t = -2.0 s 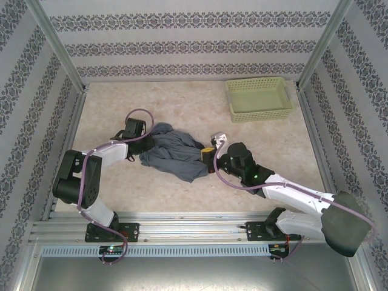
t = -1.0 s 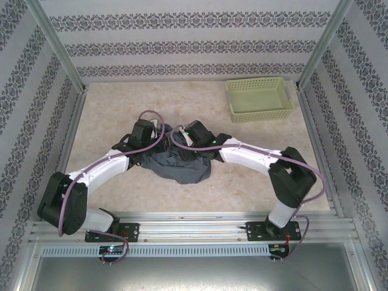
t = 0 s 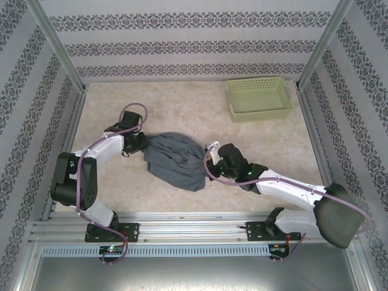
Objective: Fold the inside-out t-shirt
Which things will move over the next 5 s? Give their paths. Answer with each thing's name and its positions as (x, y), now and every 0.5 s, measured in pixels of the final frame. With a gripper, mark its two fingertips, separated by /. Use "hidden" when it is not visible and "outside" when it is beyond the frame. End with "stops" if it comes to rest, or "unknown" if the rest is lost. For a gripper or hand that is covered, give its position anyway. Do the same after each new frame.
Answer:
dark grey t-shirt: (176, 161) (176, 161) (176, 161) (177, 161) (183, 159) (186, 162) (185, 159) (182, 156) (182, 153) (184, 153) (186, 154)
robot's left gripper: (140, 146)/(145, 144) (162, 153)/(176, 153) (169, 159)/(169, 159) (170, 145)/(170, 145) (165, 146)/(173, 145) (172, 158)/(186, 160) (177, 162)/(177, 162) (172, 158)/(172, 158) (146, 138)/(146, 138) (156, 160)/(156, 160) (155, 173)/(155, 173)
robot's right gripper: (203, 162)/(204, 162) (197, 170)/(197, 170) (187, 164)/(195, 158) (184, 158)/(187, 157) (196, 148)/(197, 148) (200, 150)/(200, 150) (195, 150)/(200, 149) (200, 142)/(200, 142) (216, 132)/(216, 132) (215, 142)/(217, 142) (213, 143)/(214, 143)

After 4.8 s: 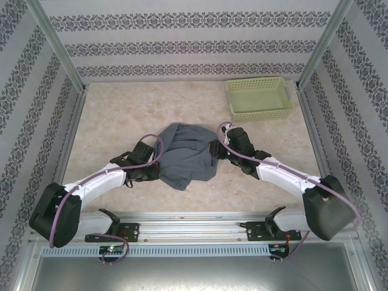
robot's left gripper: (156, 174)/(156, 174) (146, 176)/(146, 176) (153, 153)/(166, 153) (176, 145)/(192, 148) (169, 131)/(182, 132) (176, 136)/(182, 137) (171, 116)/(171, 116) (180, 124)/(180, 124) (180, 124)/(180, 124) (177, 113)/(177, 113) (172, 131)/(183, 132)
robot's right gripper: (211, 146)/(217, 146) (223, 134)/(223, 134) (214, 131)/(214, 131) (208, 134)/(208, 134) (211, 139)/(212, 139) (216, 137)/(216, 137) (232, 124)/(232, 124) (213, 130)/(226, 129) (187, 147)/(198, 141) (189, 138)/(189, 138) (207, 140)/(207, 140)

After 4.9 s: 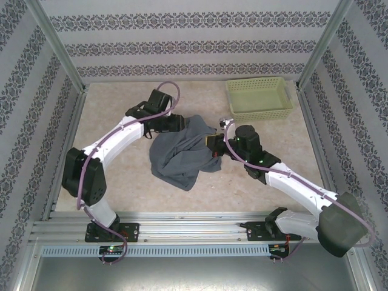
robot's left gripper: (172, 126)/(182, 125) (180, 154)/(188, 156) (177, 151)/(184, 152) (184, 154)/(191, 157) (188, 147)/(194, 150) (191, 146)/(191, 146) (190, 132)/(190, 132) (197, 131)/(197, 131) stops
robot's right gripper: (205, 138)/(206, 138) (205, 139)/(205, 139) (208, 145)/(208, 145) (207, 145)/(208, 145) (207, 145)/(207, 145) (209, 144)/(209, 144) (216, 145)/(217, 145) (210, 146)/(222, 143) (190, 148)/(197, 148) (192, 143)/(199, 143) (194, 146)/(201, 146)

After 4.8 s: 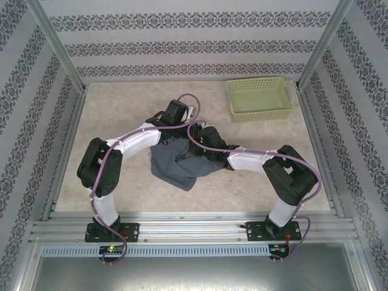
robot's left gripper: (197, 131)/(197, 131) (195, 131)/(195, 131) (182, 129)/(185, 129) (185, 147)/(193, 150) (185, 147)/(194, 150) (191, 146)/(191, 146) (197, 143)/(197, 143) (198, 140)/(198, 140) (189, 138)/(189, 138) (172, 145)/(179, 148) (177, 161)/(187, 166)
robot's right gripper: (192, 144)/(198, 144) (198, 147)/(201, 147) (198, 142)/(198, 142) (204, 144)/(204, 144) (202, 149)/(202, 149) (207, 148)/(207, 148) (213, 147)/(219, 147) (202, 151)/(211, 148) (203, 142)/(204, 141) (201, 142)/(202, 142) (204, 144)/(204, 144)

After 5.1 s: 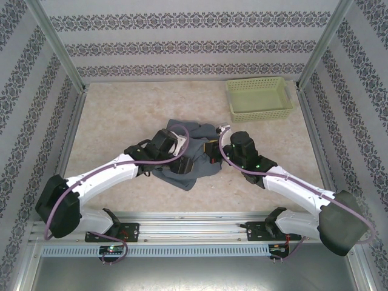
dark grey t-shirt: (186, 155) (186, 155) (186, 155) (186, 155) (186, 155) (186, 155) (188, 154) (190, 153) (193, 141) (183, 151) (183, 152)
robot's left gripper: (181, 161)/(191, 165) (183, 153)/(183, 153) (188, 140)/(188, 140) (190, 139)/(190, 139) (185, 135)/(185, 135) (178, 131)/(184, 131) (155, 146)/(167, 146) (154, 158)/(163, 156) (140, 125)/(140, 125) (150, 166)/(156, 164) (138, 157)/(152, 154)
robot's right gripper: (204, 144)/(204, 144) (209, 146)/(209, 146) (210, 149)/(218, 146) (191, 162)/(201, 157) (194, 143)/(195, 143) (213, 145)/(213, 145) (217, 141)/(217, 141) (232, 138)/(232, 138) (245, 122)/(245, 122) (243, 156)/(243, 156) (241, 154)/(252, 158)

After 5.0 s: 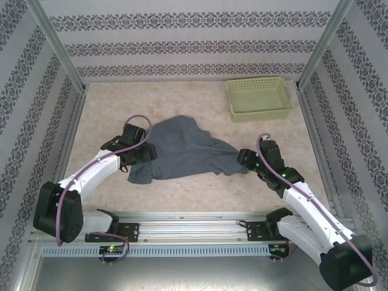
dark grey t-shirt: (183, 152) (182, 152) (181, 152) (178, 149) stops
robot's left gripper: (138, 157)/(152, 154) (139, 149)/(150, 147) (143, 148)/(143, 147) (135, 137)/(135, 137) stops
robot's right gripper: (241, 154)/(253, 158) (227, 161)/(239, 163) (213, 165)/(228, 164) (235, 149)/(235, 149) (234, 145)/(244, 144) (217, 178)/(230, 175) (217, 139)/(220, 139) (215, 138)/(223, 138) (212, 153)/(218, 153) (211, 150)/(218, 150) (209, 145)/(211, 145)

